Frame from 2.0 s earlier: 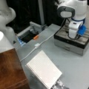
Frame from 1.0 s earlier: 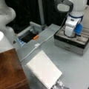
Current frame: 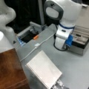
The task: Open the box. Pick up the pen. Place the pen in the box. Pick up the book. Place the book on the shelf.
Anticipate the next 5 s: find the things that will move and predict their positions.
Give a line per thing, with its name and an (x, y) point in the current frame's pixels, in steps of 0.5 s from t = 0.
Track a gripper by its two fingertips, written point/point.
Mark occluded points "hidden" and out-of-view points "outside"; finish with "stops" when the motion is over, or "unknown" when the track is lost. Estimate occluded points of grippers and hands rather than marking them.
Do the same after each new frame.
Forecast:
gripper: (59, 48)/(62, 40) (55, 50)/(58, 43) (54, 51)/(56, 44) (53, 50)/(54, 47) (51, 51)/(51, 49) (47, 52)/(48, 51) (43, 53)/(44, 54) (43, 54)/(43, 56) (43, 55)/(43, 58) (43, 56)/(43, 58) (43, 57)/(43, 58)

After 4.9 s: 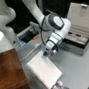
white spiral notebook: (45, 69) (46, 69) (44, 66) (45, 62) (46, 57) (45, 51) (44, 45) (38, 42) (33, 40) (28, 42) (20, 45)
gripper: (43, 57)/(43, 58) (43, 57)/(43, 57) (43, 53)/(42, 53) (43, 50)/(42, 50) (45, 44)/(45, 44) (45, 39)/(45, 40) (44, 32)/(43, 32) (40, 28)/(39, 29) (35, 26)/(35, 26) (31, 28)/(31, 28) (25, 30)/(25, 31)

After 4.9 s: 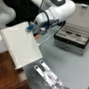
white spiral notebook: (22, 44) (15, 46) (6, 48) (1, 51) (1, 59) (1, 58) stops
gripper: (26, 30)/(26, 30) (20, 31)/(20, 32) (10, 33)/(10, 33) (5, 35)/(5, 36) outside outside outside/(2, 40) (13, 33)/(15, 34) (25, 27)/(28, 28) (32, 31)/(39, 28) (38, 35)/(46, 29)

